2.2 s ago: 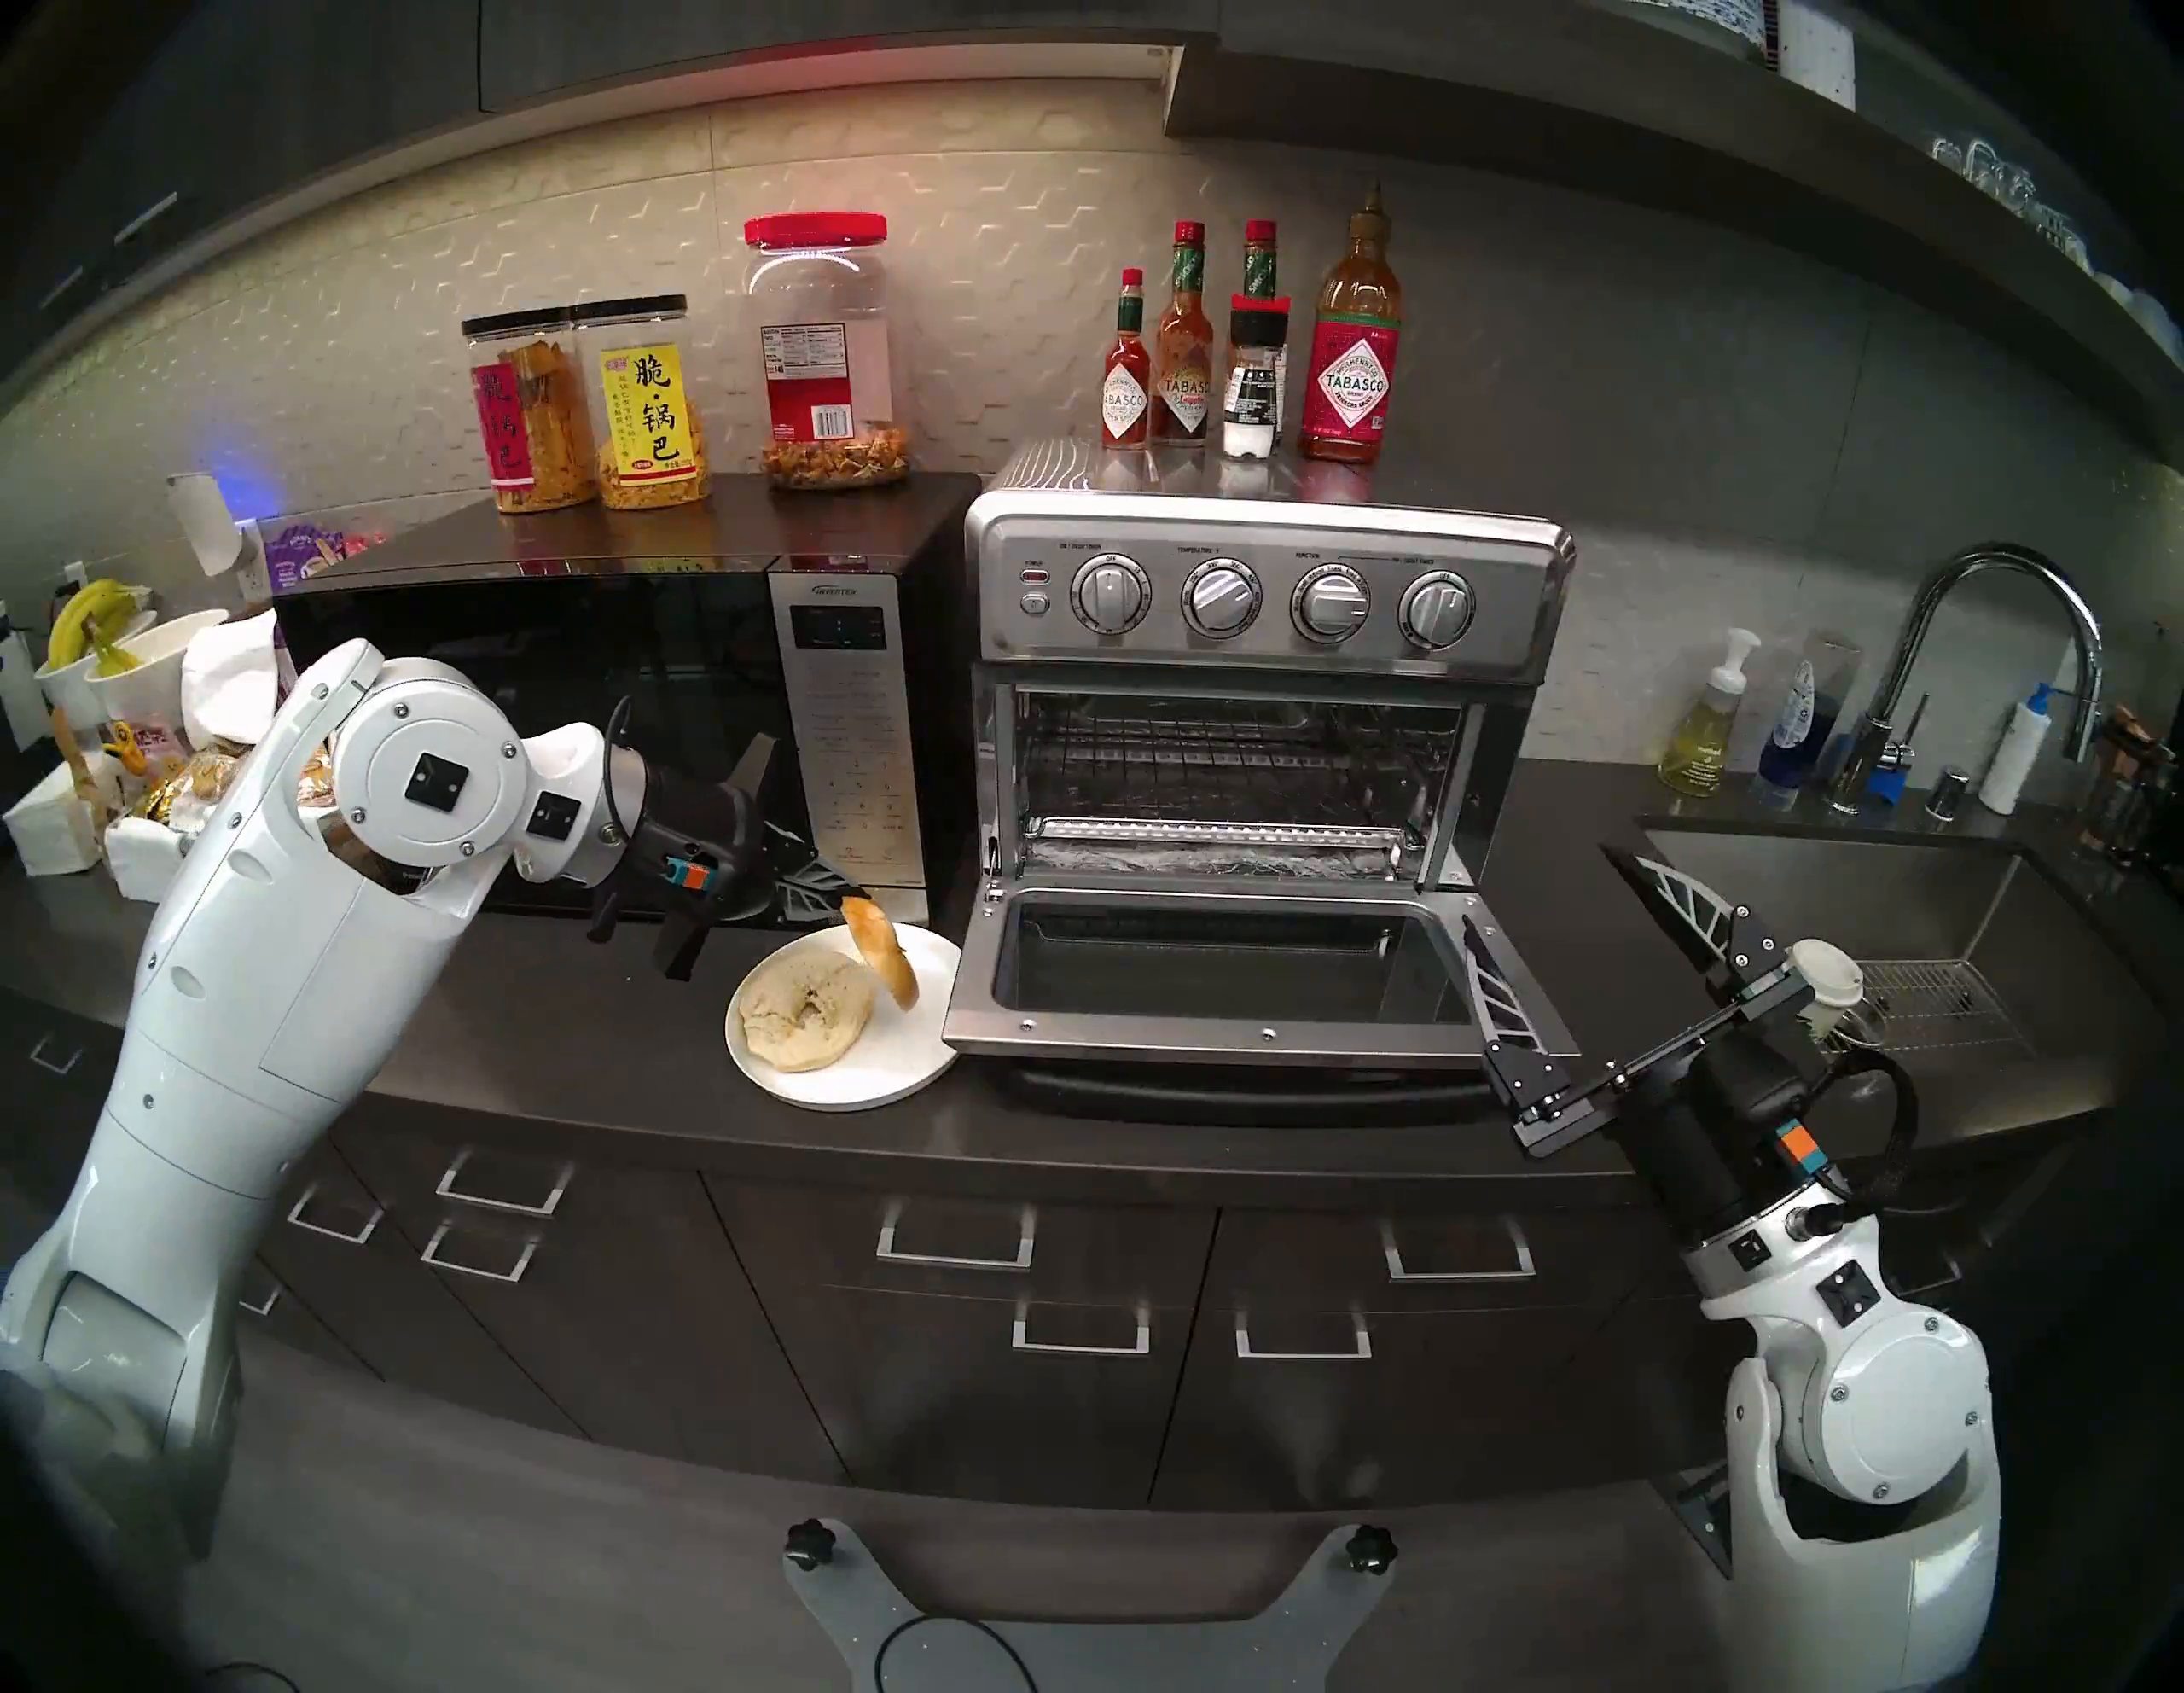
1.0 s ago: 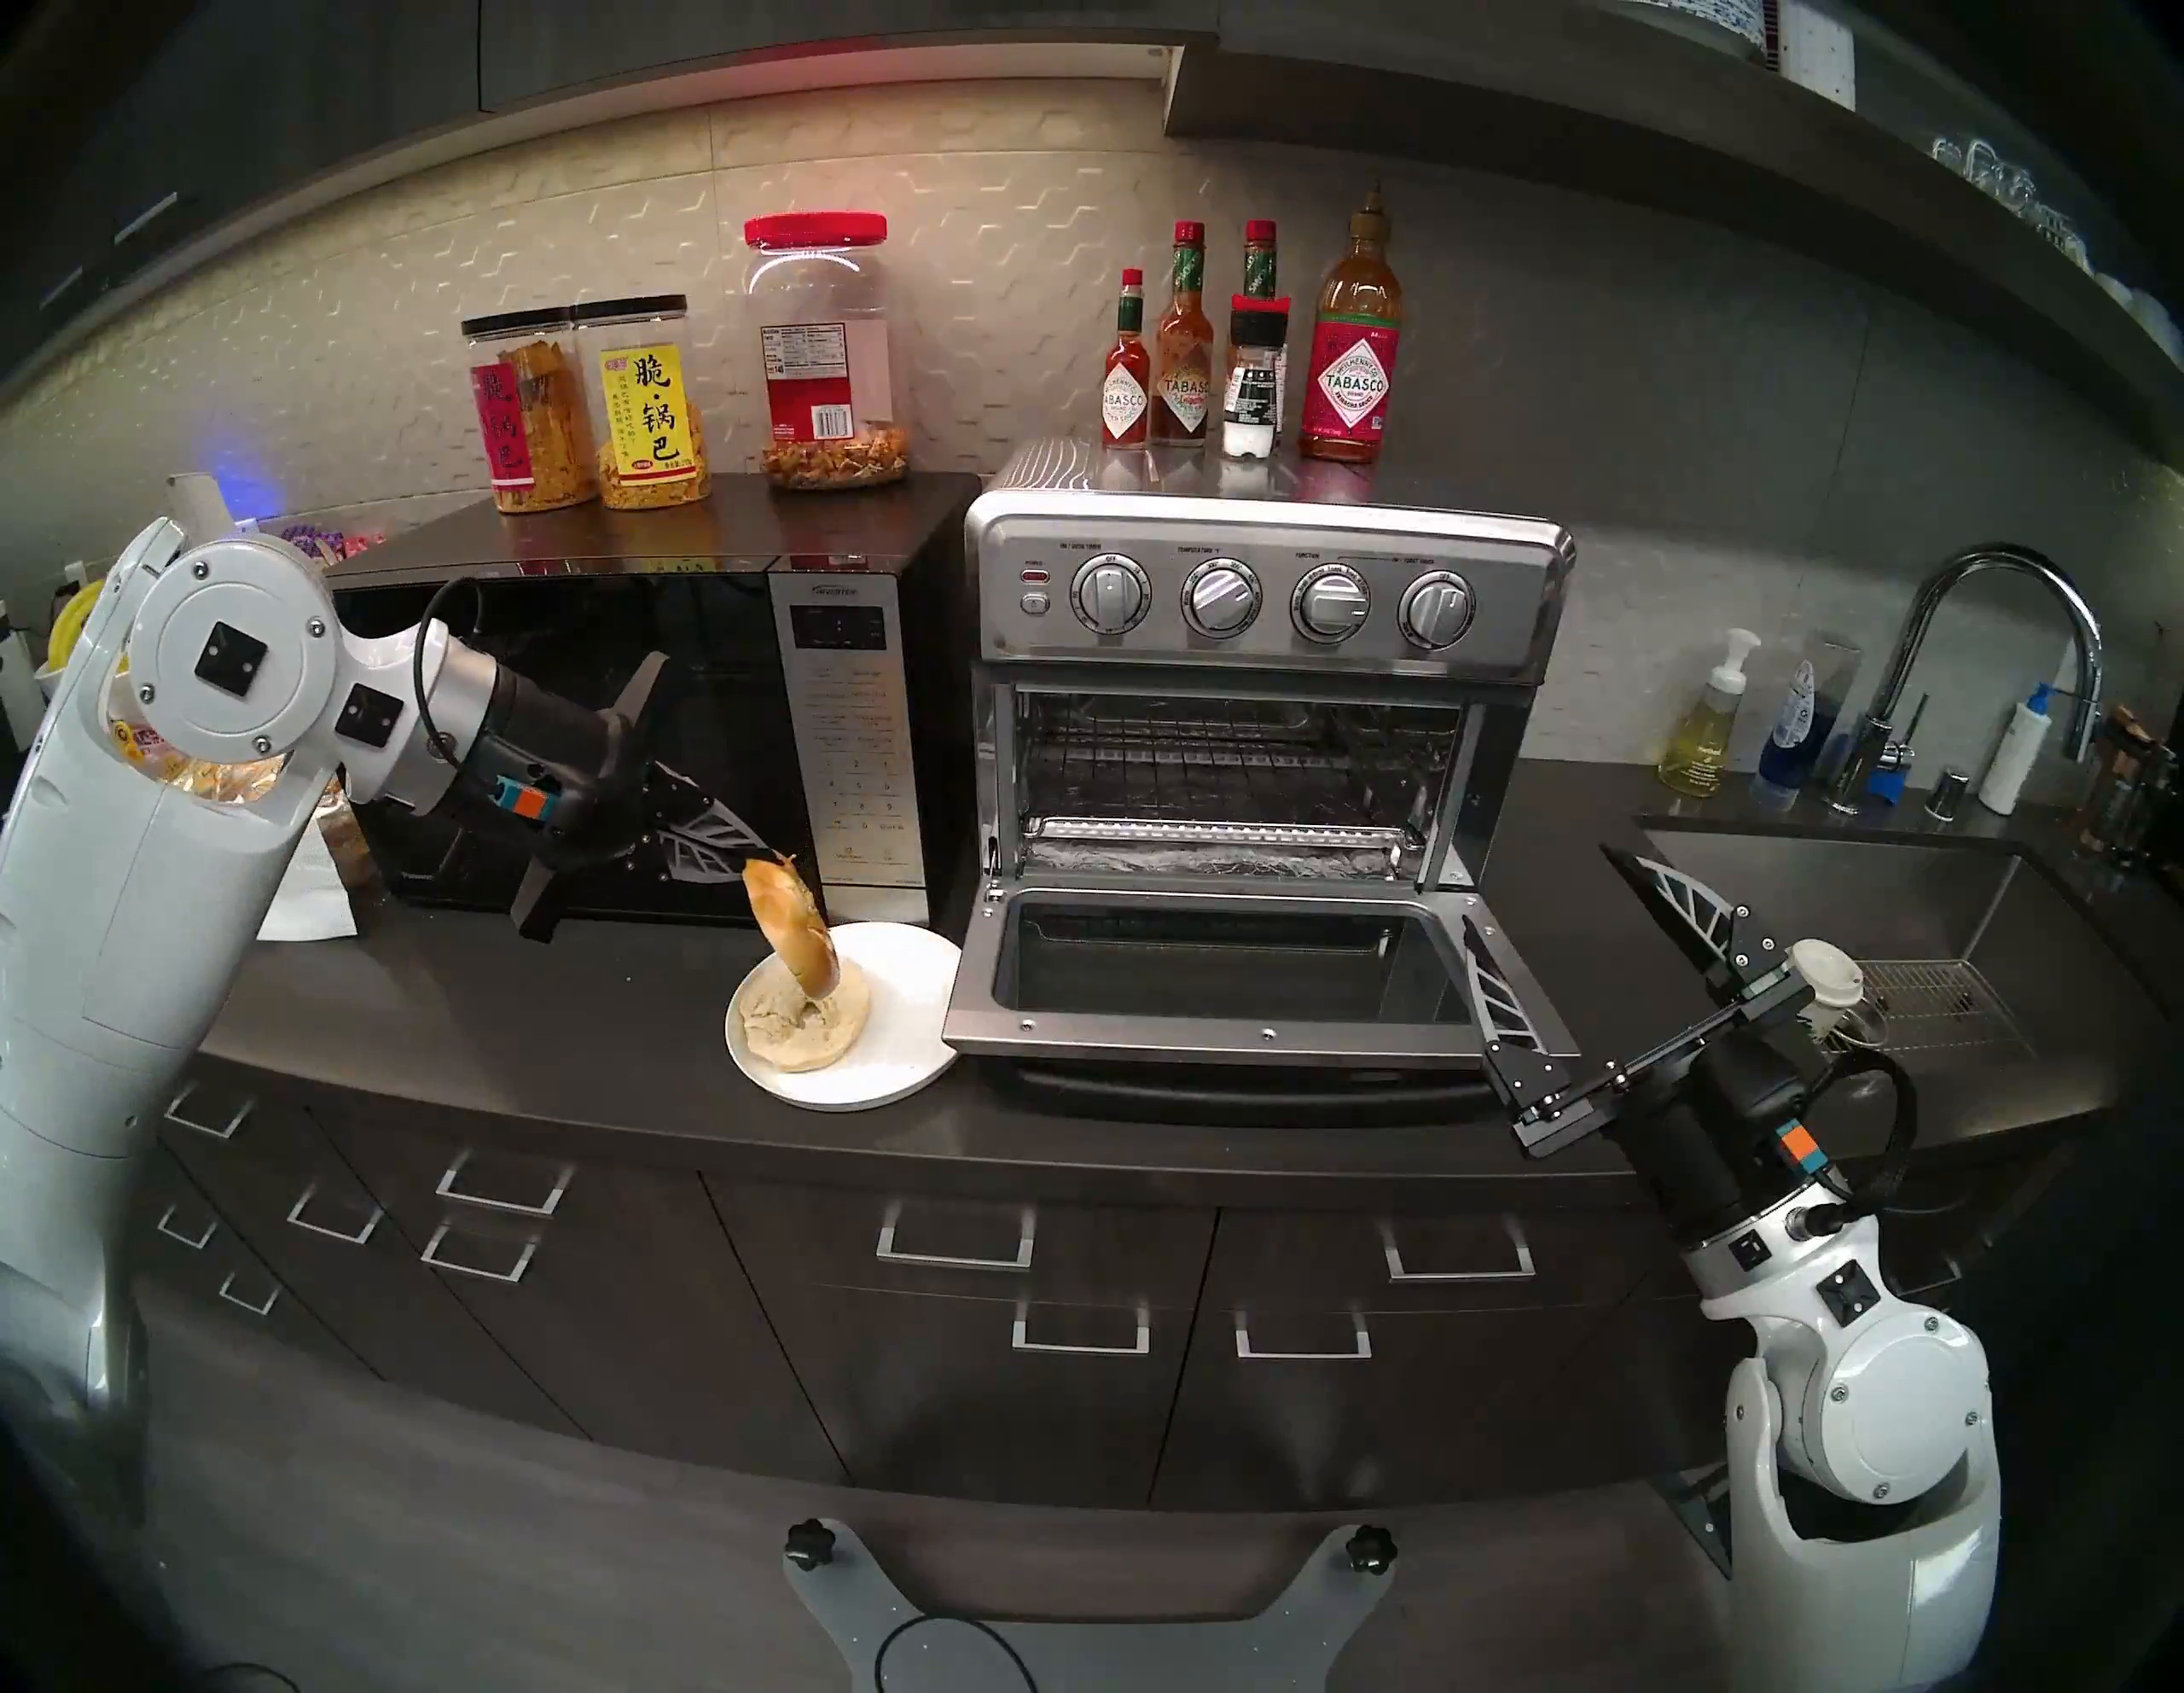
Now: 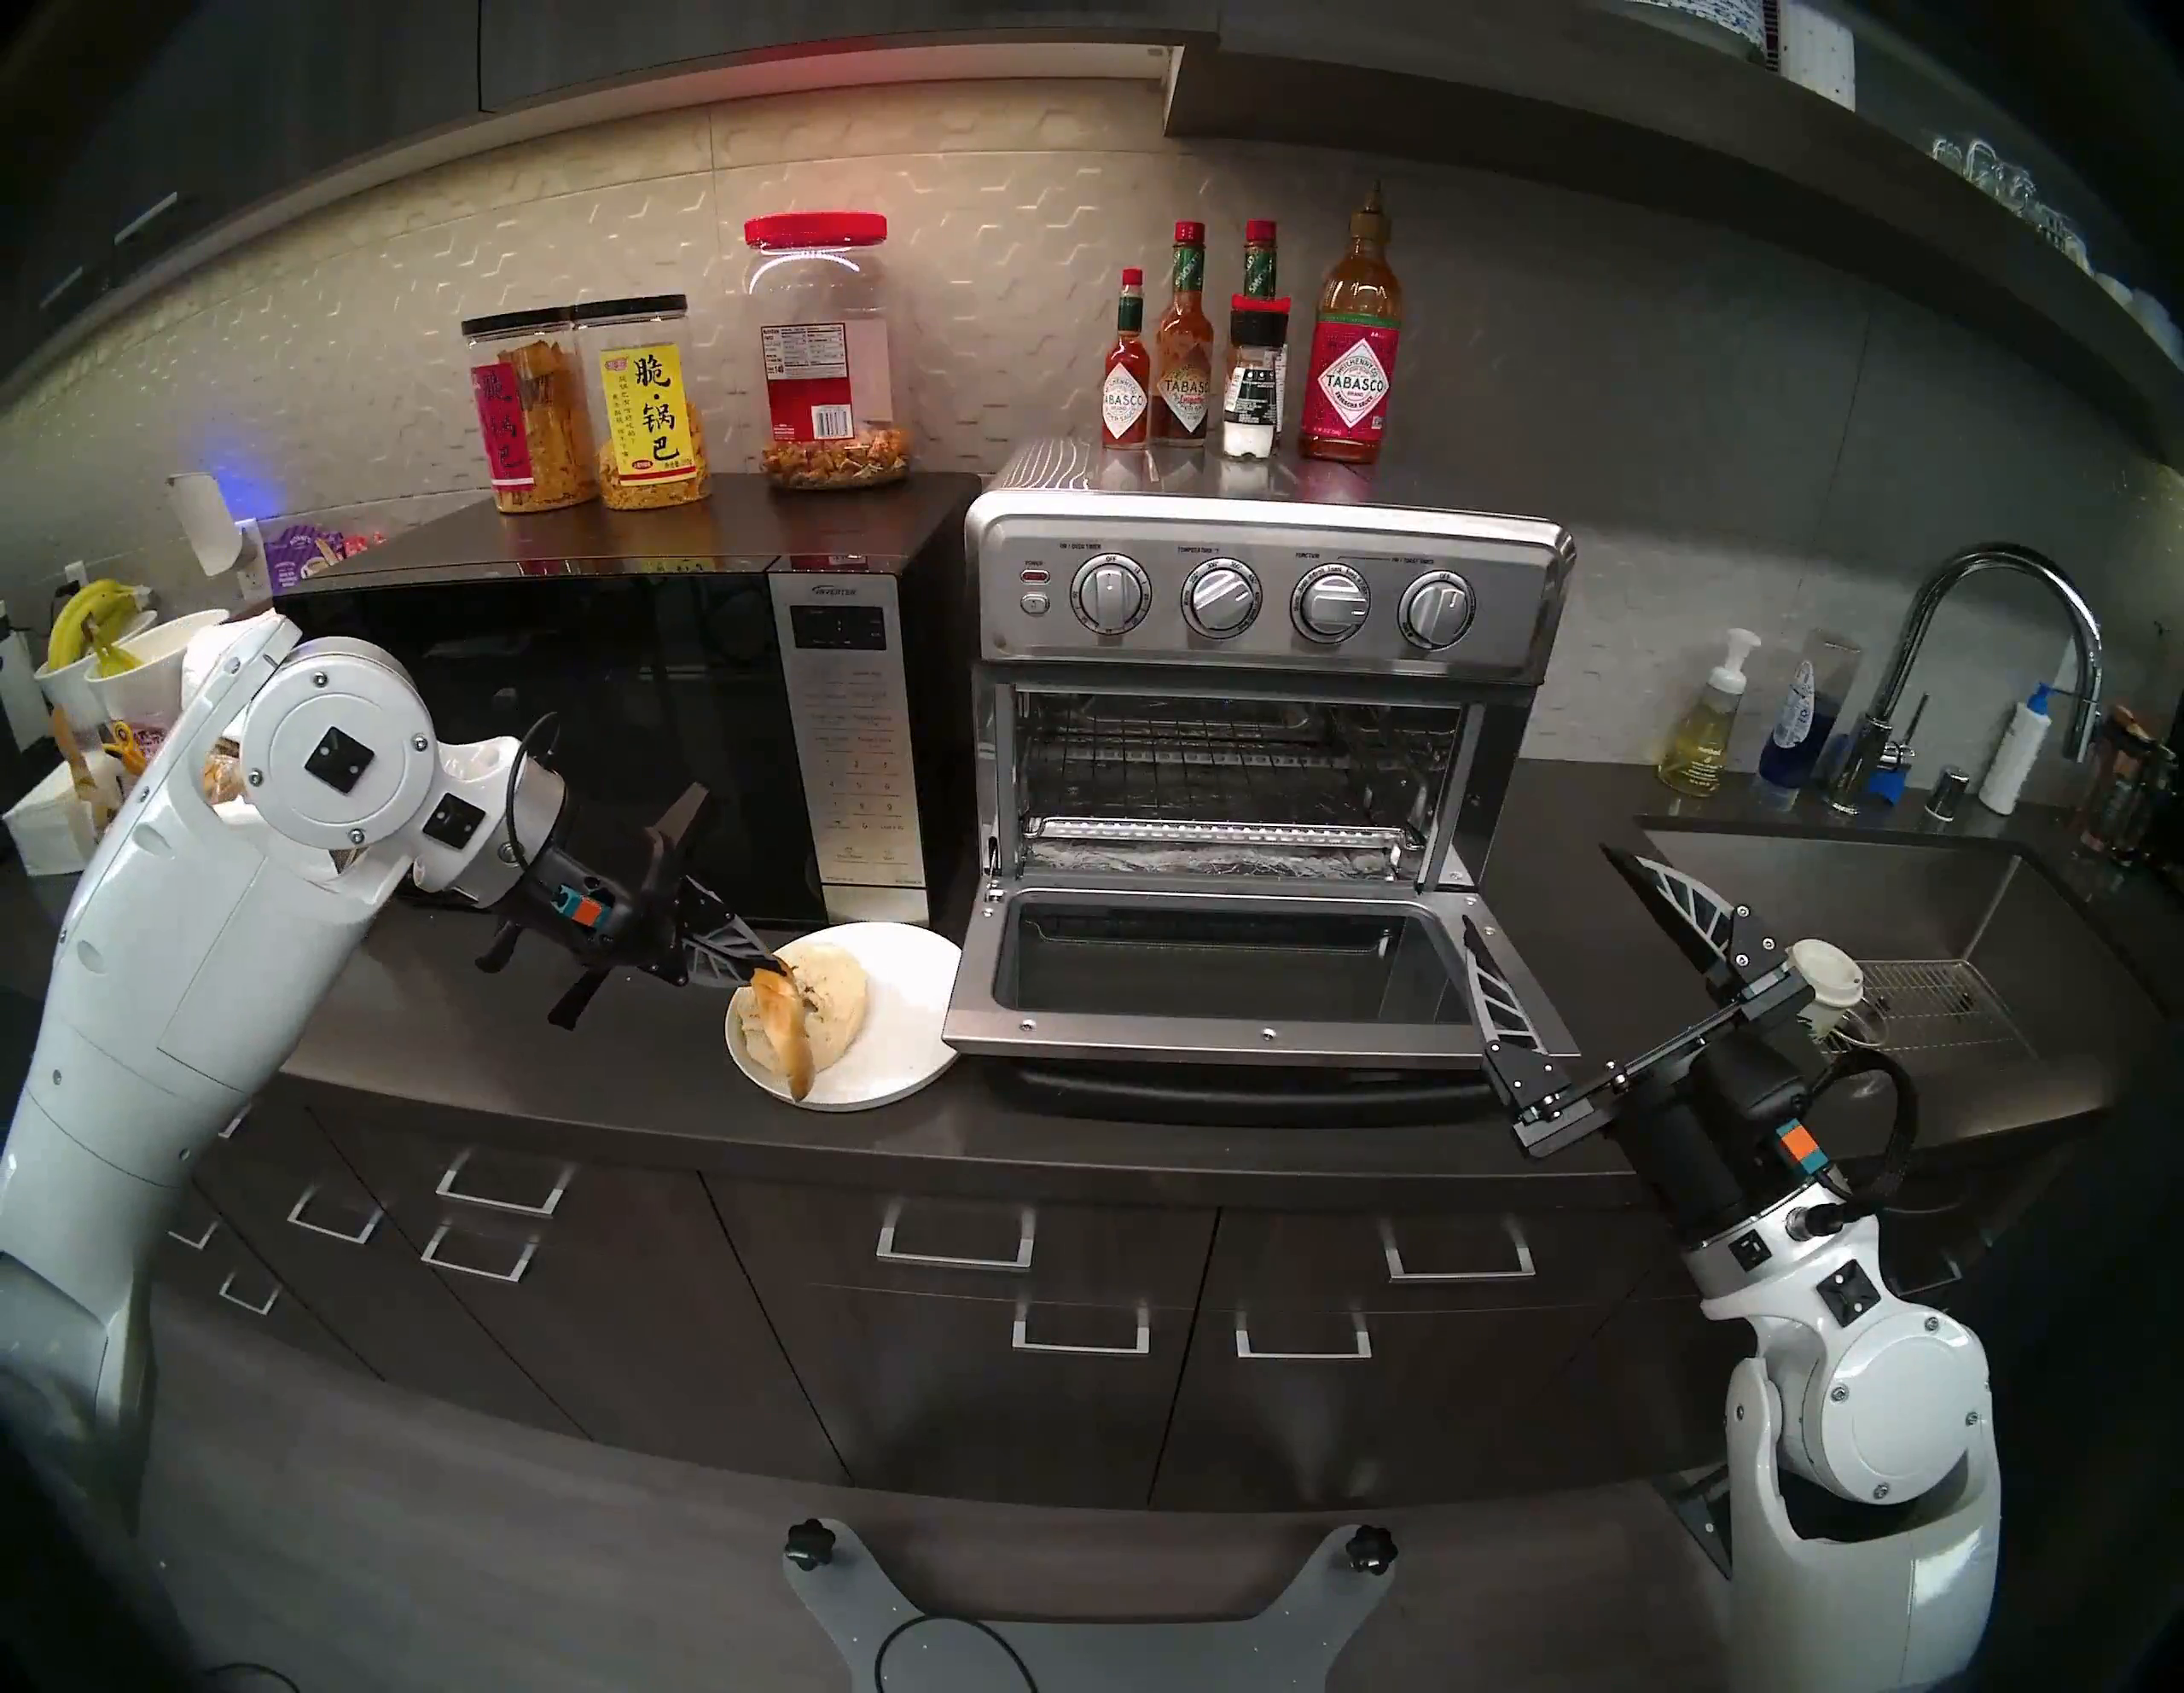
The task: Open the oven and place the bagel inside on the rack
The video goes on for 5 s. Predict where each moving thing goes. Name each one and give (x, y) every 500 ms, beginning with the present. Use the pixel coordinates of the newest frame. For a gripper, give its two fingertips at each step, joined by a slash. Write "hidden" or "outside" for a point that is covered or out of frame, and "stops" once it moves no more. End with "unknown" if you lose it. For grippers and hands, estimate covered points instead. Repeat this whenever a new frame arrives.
bagel half: (781, 1034) (813, 1036) (844, 1037) stops
robot's left gripper: (781, 970)/(776, 977) (835, 969)/(831, 975) (906, 916)/(835, 1012) (862, 813)/(809, 928) (825, 774)/(798, 908) (817, 872)/(801, 1003) (798, 932)/(791, 1065) (774, 969)/(786, 1102) (676, 985)/(720, 1110) (560, 950)/(628, 1078) (550, 953)/(625, 1069)

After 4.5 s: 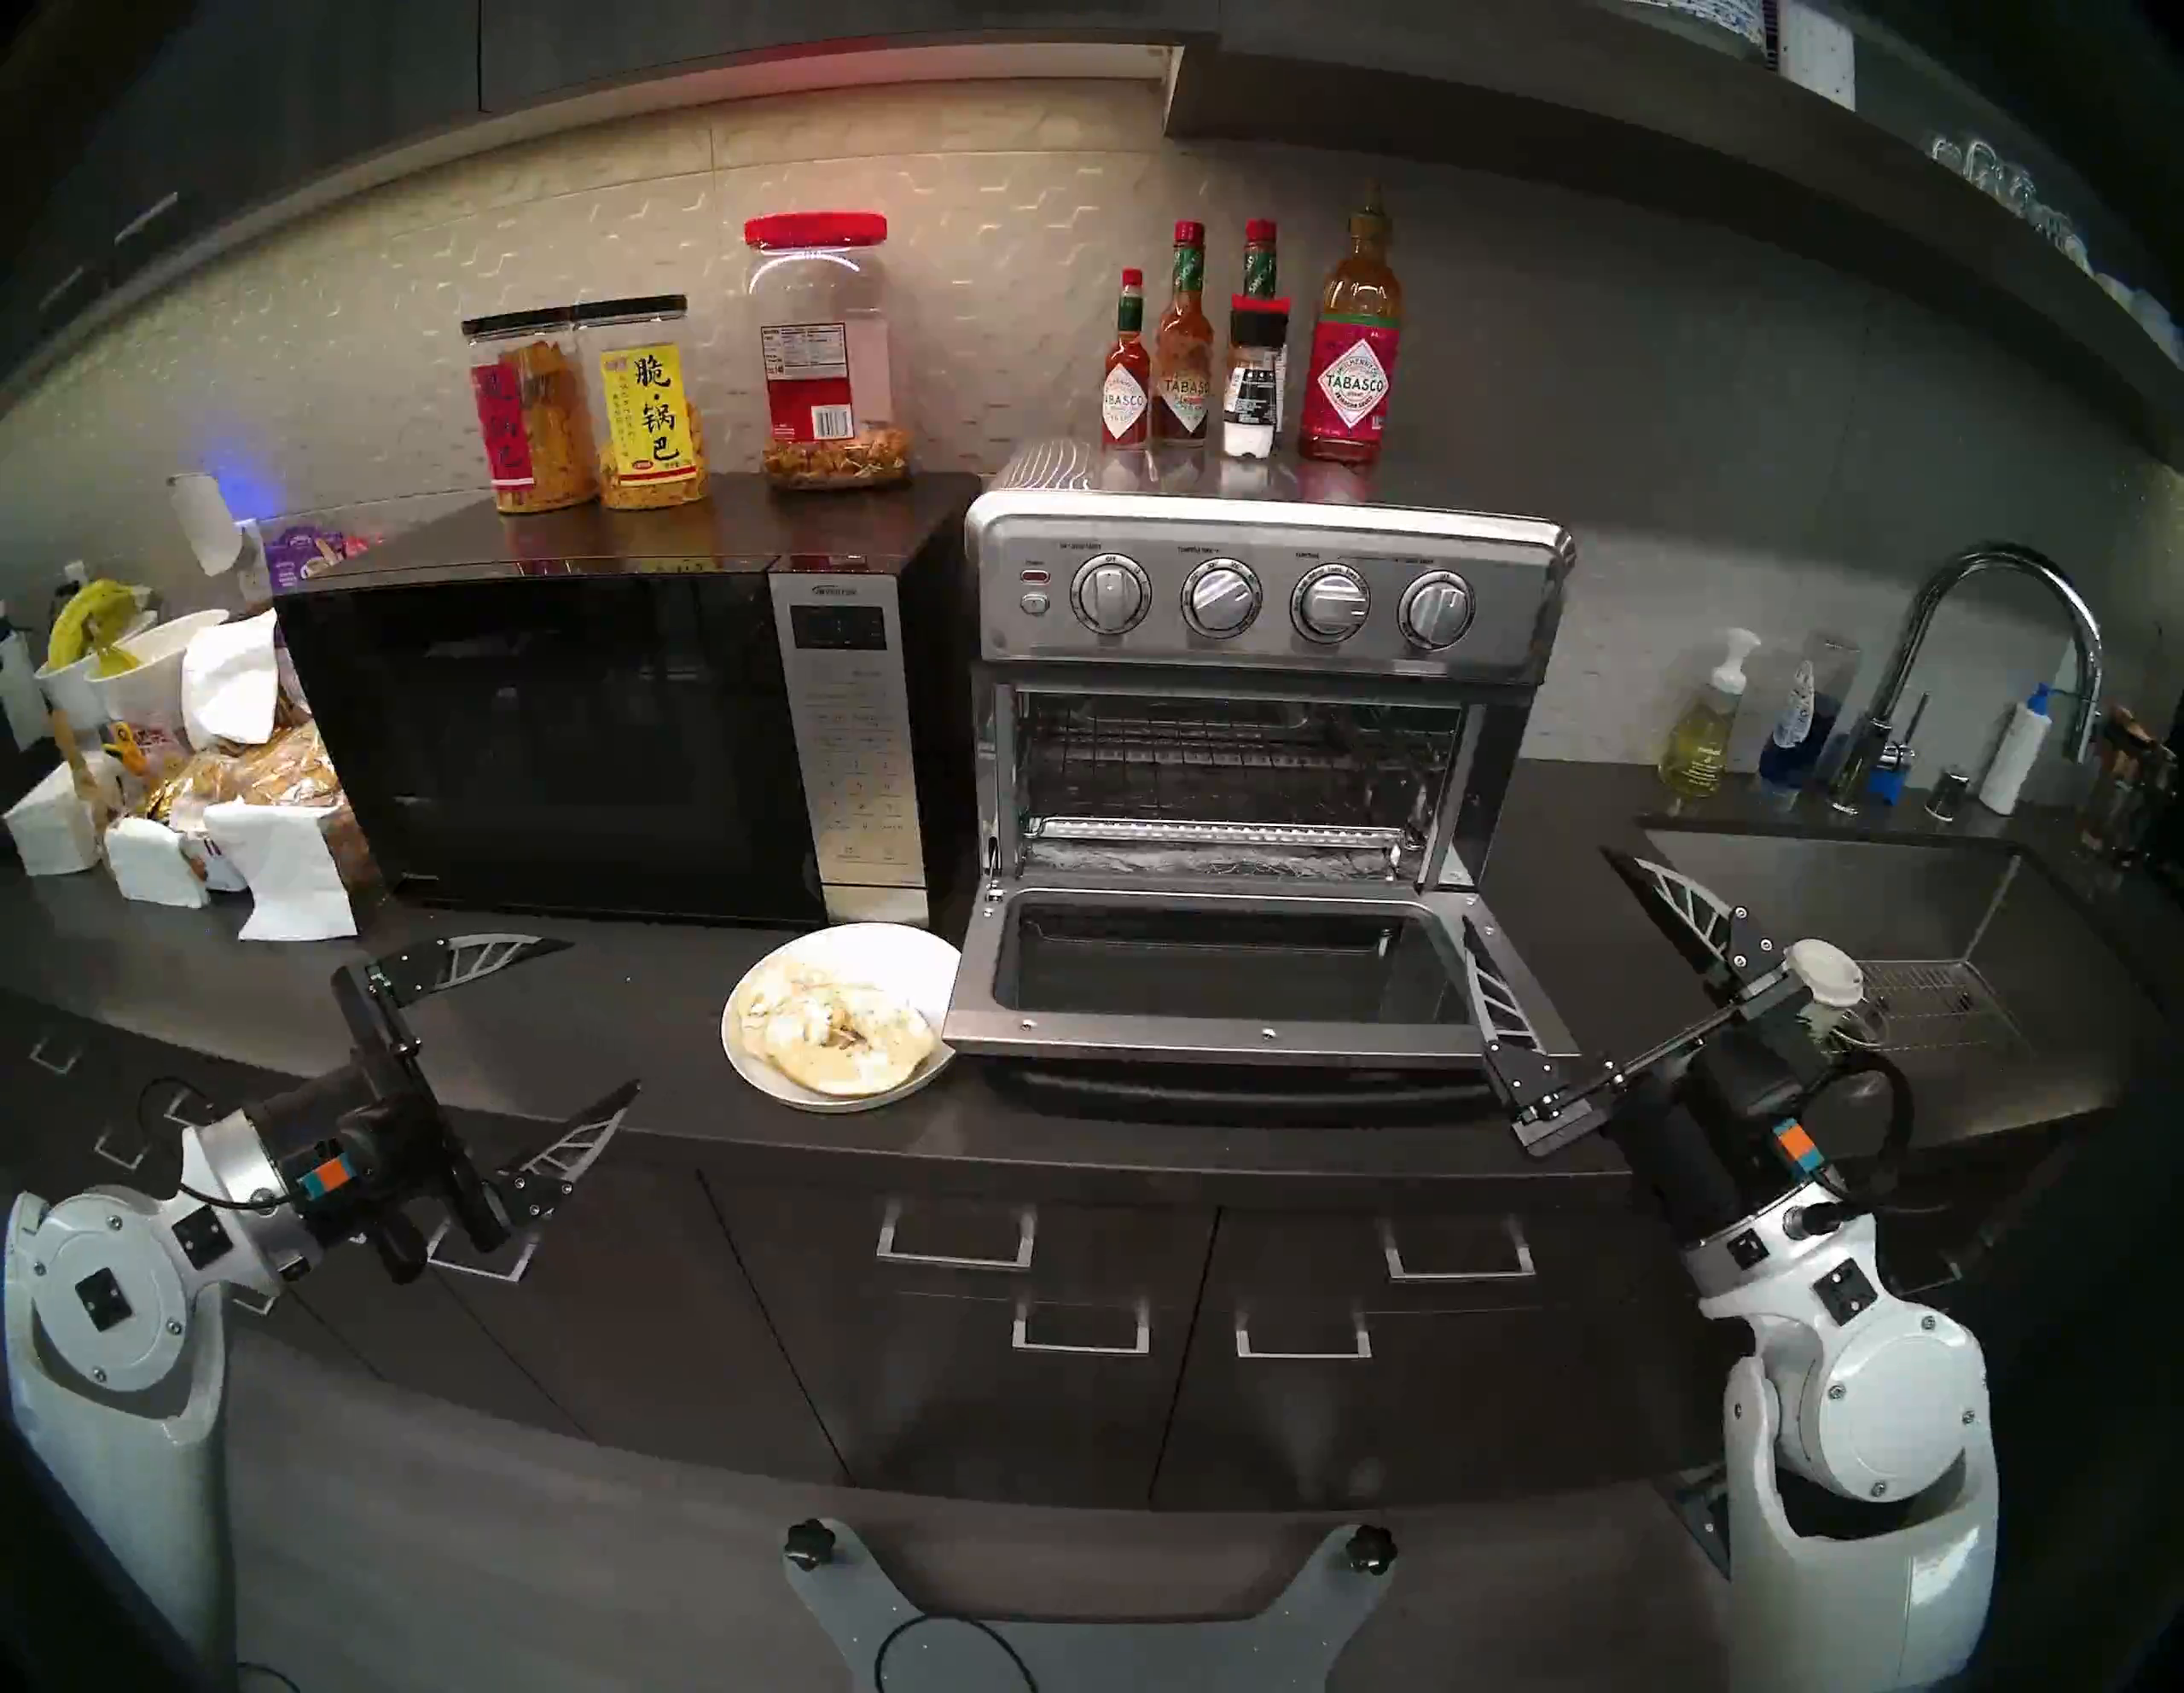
robot's left gripper: (560, 950)/(628, 1078) (550, 953)/(625, 1069) (596, 953)/(650, 1079) (636, 970)/(679, 1092) (662, 930)/(695, 1051) (684, 921)/(704, 1043) (709, 938)/(724, 1060) (736, 944)/(747, 1065) (723, 948)/(732, 1065) (746, 929)/(753, 1044) (754, 932)/(757, 1046)

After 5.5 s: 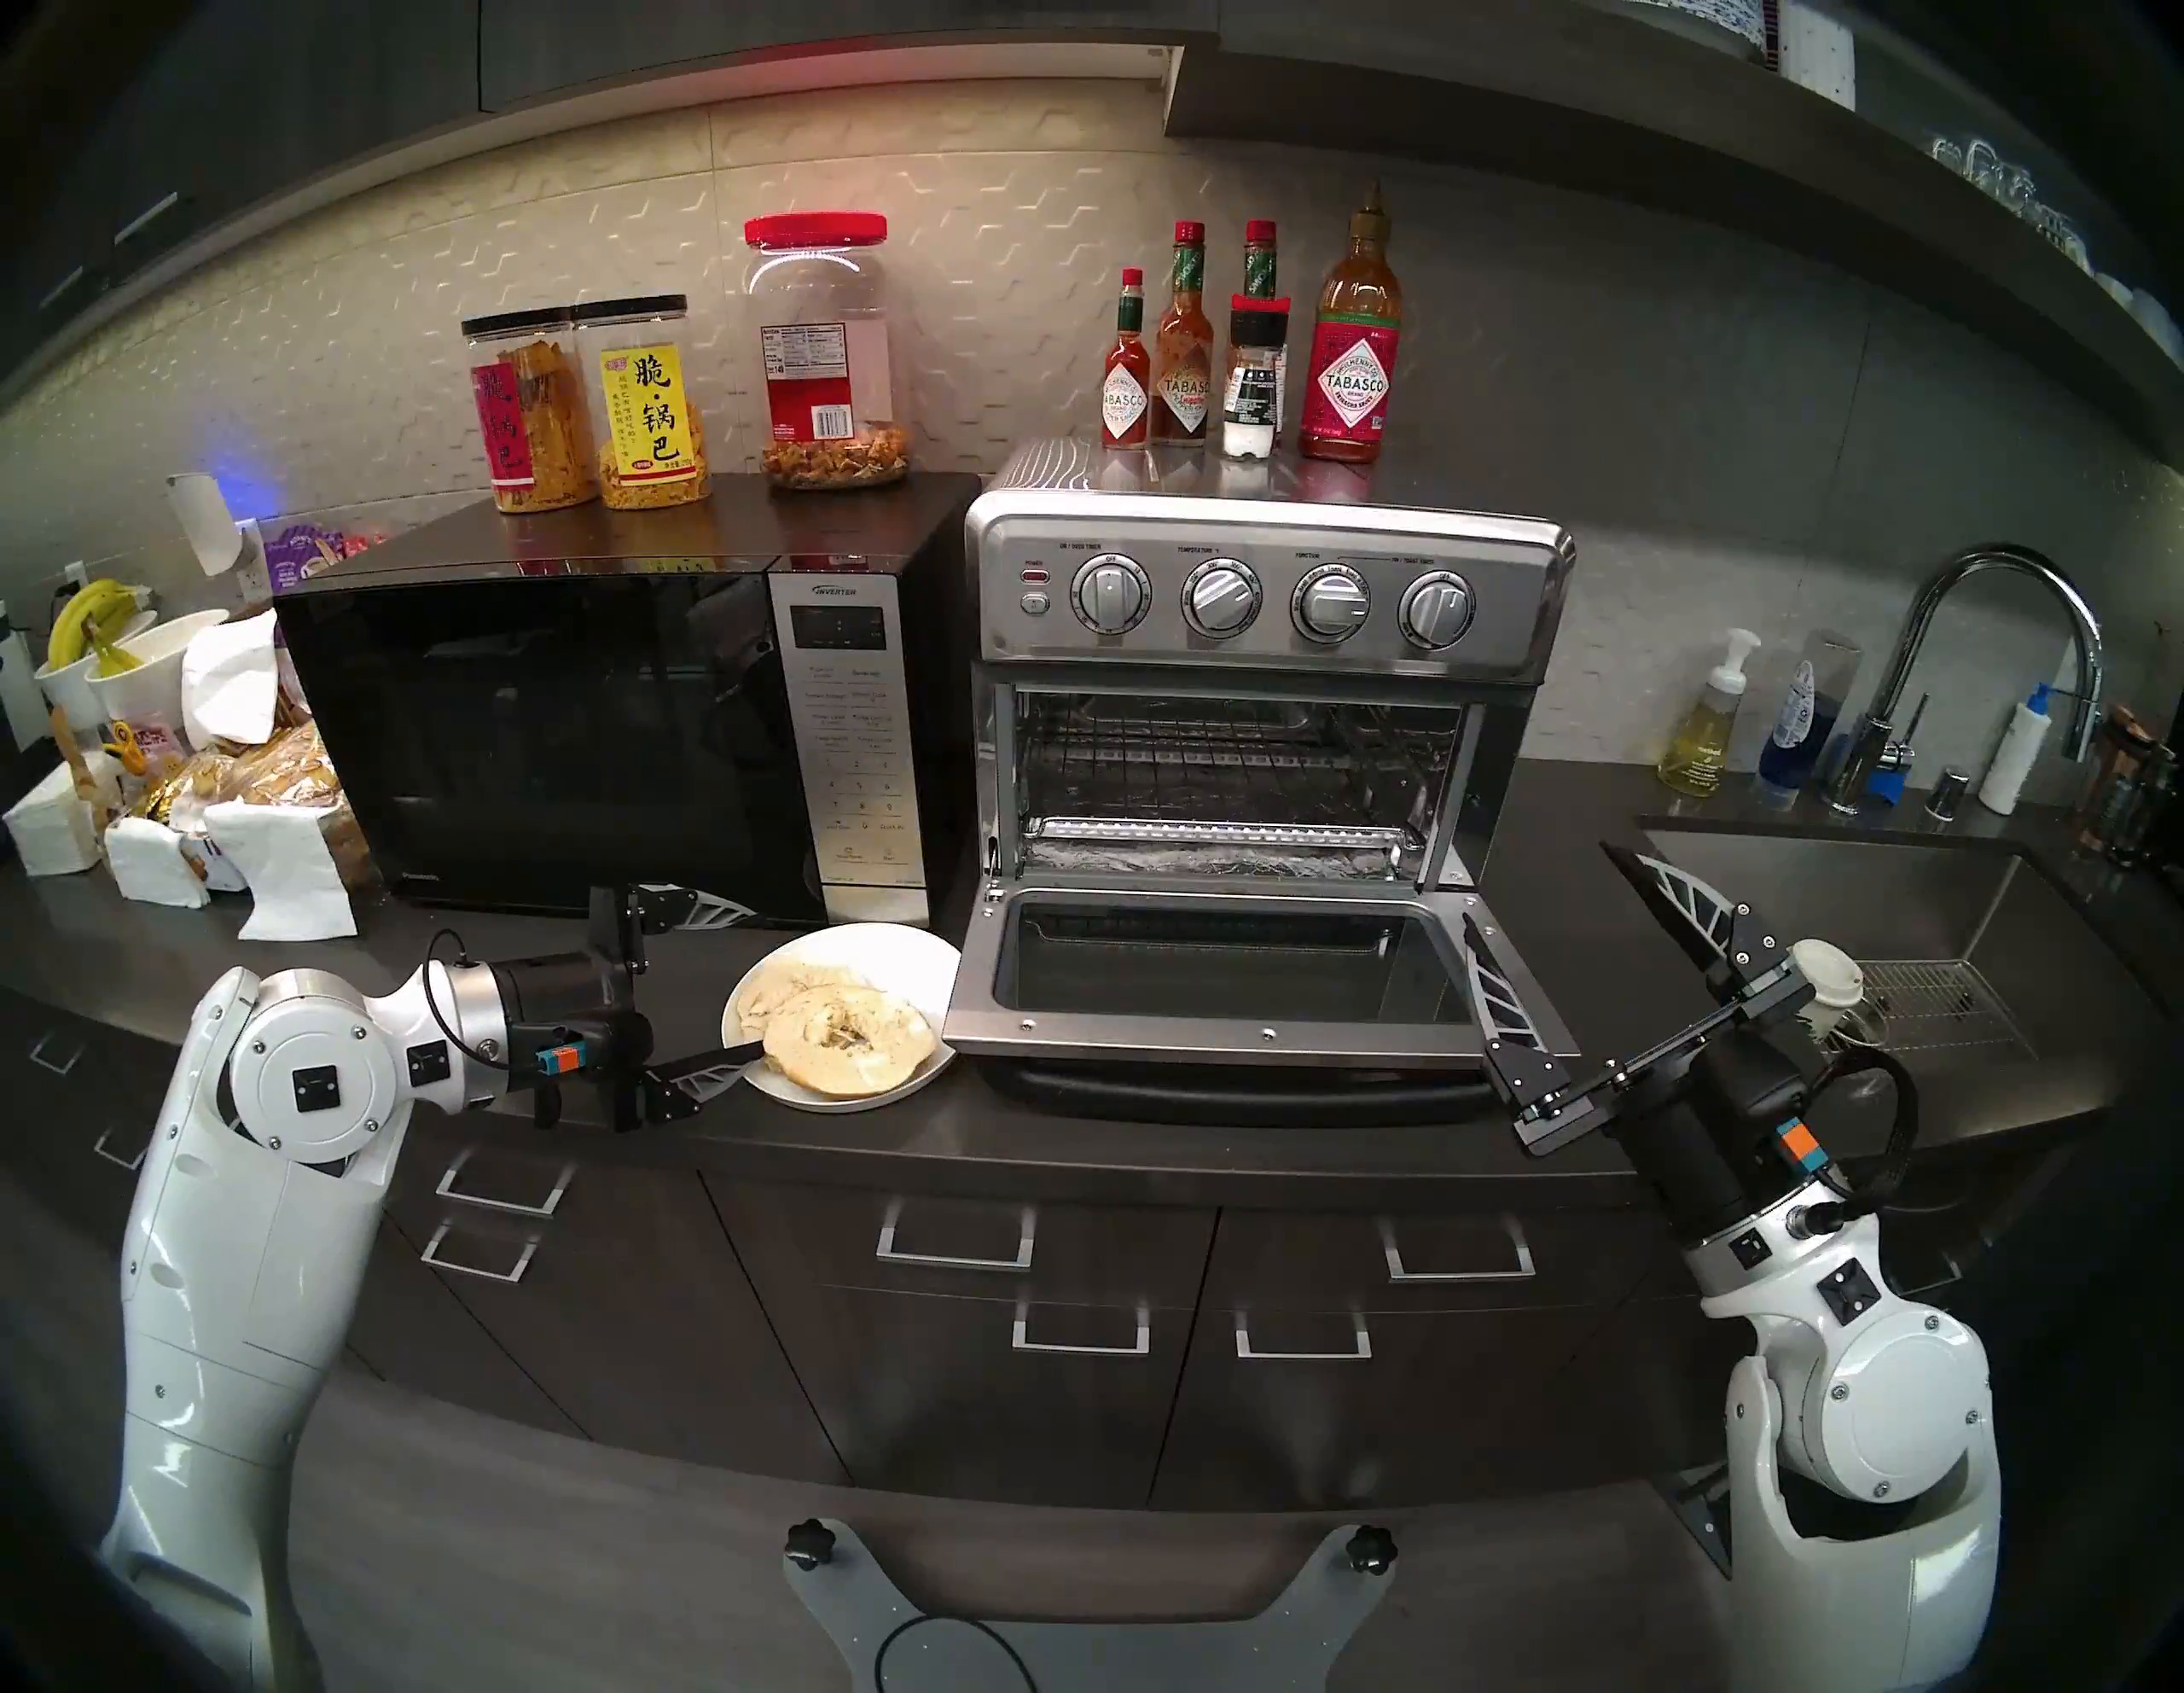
bagel half: (850, 1038) (867, 1031) (867, 1027) (867, 1024) (867, 1021) (867, 1021) (867, 1021) (862, 1019) (857, 1017) (832, 983) (808, 949)
robot's left gripper: (771, 922)/(774, 1036) (796, 930)/(795, 1043) (809, 964)/(796, 1069) (797, 954)/(786, 1056) (817, 937)/(807, 1040) (838, 945)/(824, 1050) (846, 970)/(828, 1076) (847, 974)/(830, 1072) (830, 949)/(815, 1058) (824, 985)/(819, 1021) (769, 955)/(769, 977)

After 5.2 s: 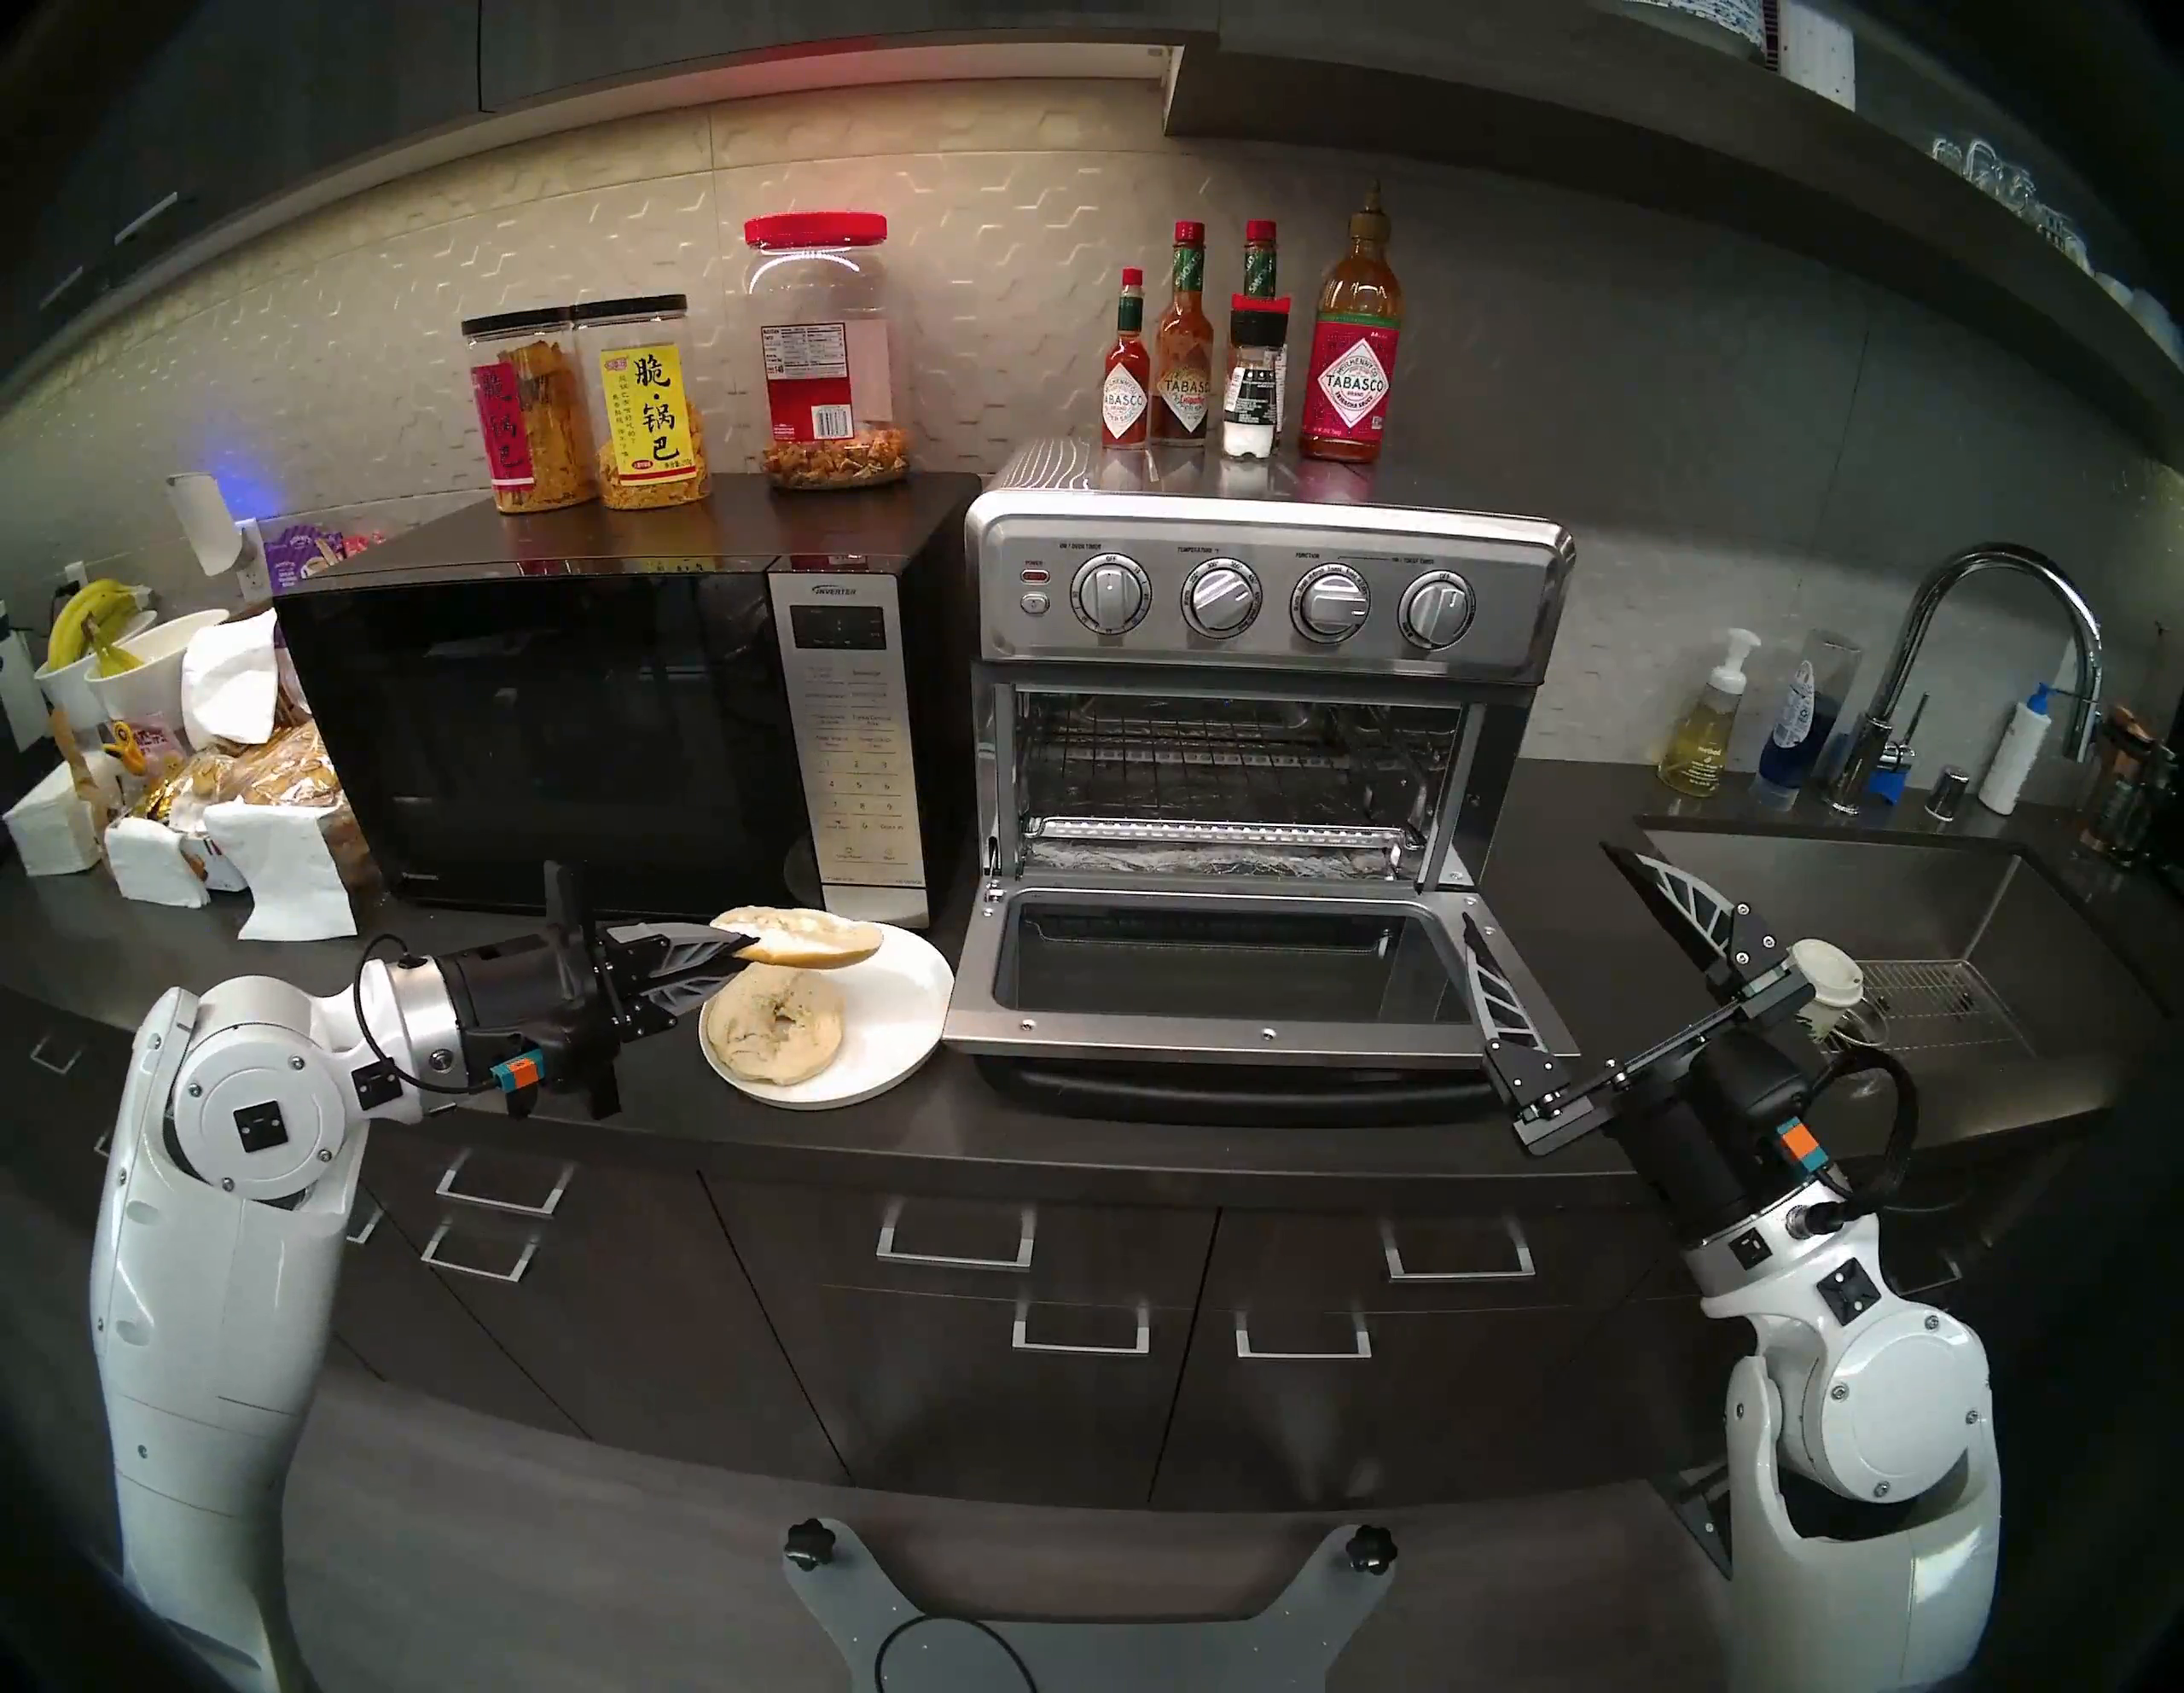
bagel half: (798, 935) (842, 884) (891, 850) (942, 826) (1010, 831) (1062, 820) (1094, 802) (1119, 788) (1140, 806) stops
robot's left gripper: (748, 930)/(750, 950) (780, 883)/(783, 899) (848, 846)/(849, 857) (903, 824)/(904, 832) (974, 824)/(975, 832) (1033, 813)/(1033, 820) (1073, 788)/(1073, 796) (1090, 771)/(1090, 778) (1116, 810)/(1116, 817) (1122, 800)/(1122, 807) (1109, 816)/(1109, 822)

